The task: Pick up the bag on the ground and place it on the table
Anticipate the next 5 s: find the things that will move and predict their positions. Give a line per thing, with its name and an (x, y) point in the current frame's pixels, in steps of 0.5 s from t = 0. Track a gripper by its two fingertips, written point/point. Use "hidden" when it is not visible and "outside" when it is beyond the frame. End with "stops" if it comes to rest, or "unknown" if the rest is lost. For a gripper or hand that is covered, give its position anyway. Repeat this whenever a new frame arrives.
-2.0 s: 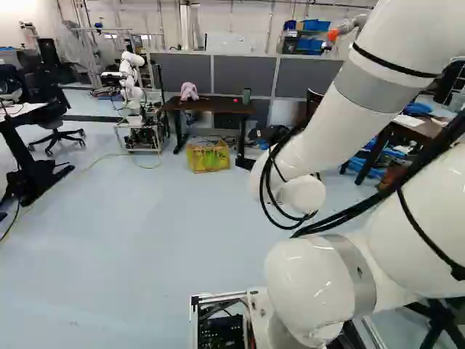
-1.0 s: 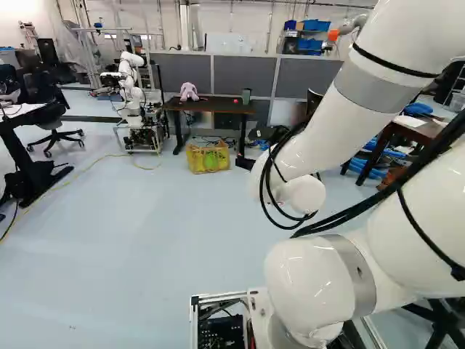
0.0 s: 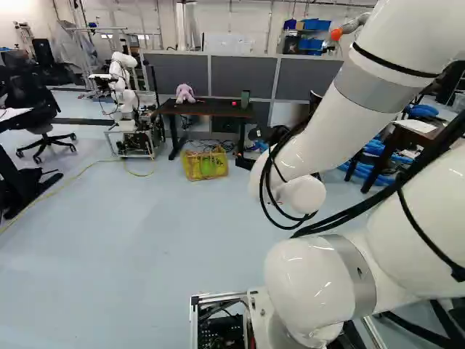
yellow and green tote bag: (206, 164) (203, 169) (215, 176) (226, 182) (232, 190) (232, 202) (233, 217) (235, 230) (236, 238) stops

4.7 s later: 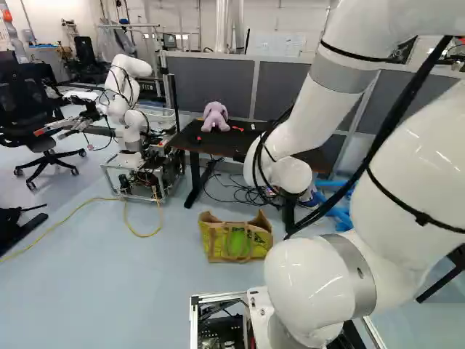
robot's right gripper: (238, 154)/(268, 153) (234, 160)/(262, 158) (231, 167)/(257, 164) (229, 174)/(253, 171) (227, 183)/(250, 178) (226, 192)/(248, 186) (227, 200)/(246, 189) (228, 207)/(243, 191) (230, 213)/(240, 194) (233, 219)/(237, 197) (234, 223)/(237, 202)

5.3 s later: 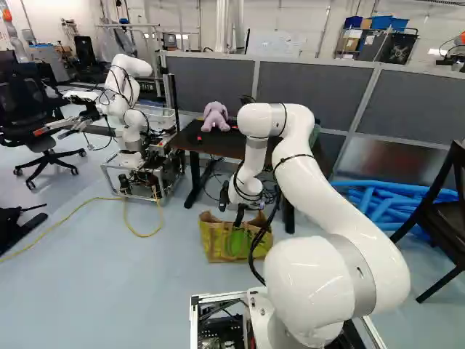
yellow and green tote bag: (236, 238) (236, 238) (236, 238) (236, 238) (236, 238) (236, 238) (236, 237) (236, 234) (237, 232) (239, 231) (240, 229)
robot's right gripper: (234, 225)/(237, 204) (233, 229)/(235, 208) (232, 233)/(234, 213) (232, 237)/(233, 217) (232, 238)/(233, 219) (232, 232)/(232, 227) (233, 230)/(233, 229) (234, 230)/(234, 229) (235, 227)/(235, 226) (236, 223)/(236, 222) (237, 221)/(237, 221)

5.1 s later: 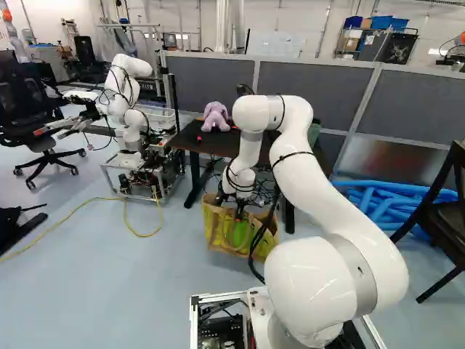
yellow and green tote bag: (240, 229) (242, 228) (244, 227) (246, 226) (248, 225) (251, 222) (254, 219) (257, 214) (261, 210) (264, 205) (268, 200)
robot's right gripper: (238, 222)/(238, 221) (239, 222)/(240, 221) (241, 220)/(241, 220) (243, 220)/(243, 219) (244, 218)/(244, 217) (246, 214)/(246, 214) (249, 211)/(249, 210) (251, 207)/(251, 207) (254, 203)/(255, 202) (257, 197)/(258, 197) (260, 192)/(260, 191)

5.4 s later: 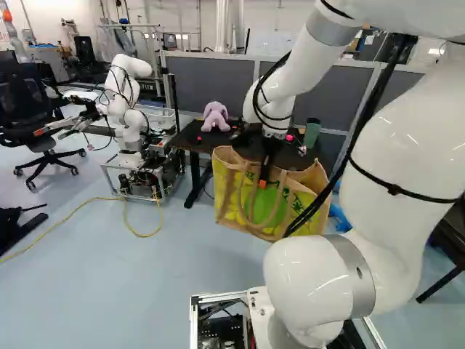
yellow and green tote bag: (270, 196) (275, 191) (280, 186) (286, 181) (291, 176) (296, 169) stops
robot's right gripper: (262, 187)/(262, 187) (265, 182)/(265, 181) (268, 177)/(269, 177) (272, 171)/(273, 170) (276, 163)/(276, 162) (278, 153)/(278, 152) stops

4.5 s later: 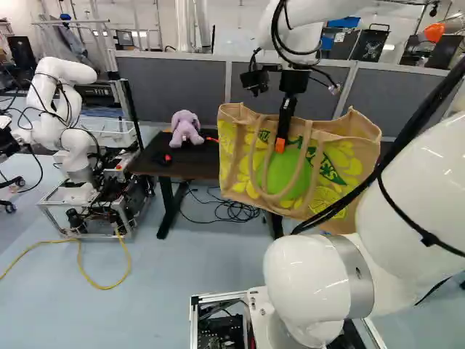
yellow and green tote bag: (298, 167) (298, 167) (298, 167) (298, 167) (298, 167) (297, 167) (295, 163) (290, 160) (278, 160) (267, 164) (261, 166)
robot's right gripper: (279, 151)/(279, 151) (279, 151)/(279, 151) (279, 151)/(279, 151) (279, 151)/(279, 151) (279, 151)/(279, 151) (279, 151)/(279, 151) (278, 151)/(278, 150) (275, 150)/(275, 149) (268, 150)/(268, 150) (260, 155)/(260, 154) (253, 159)/(253, 158)

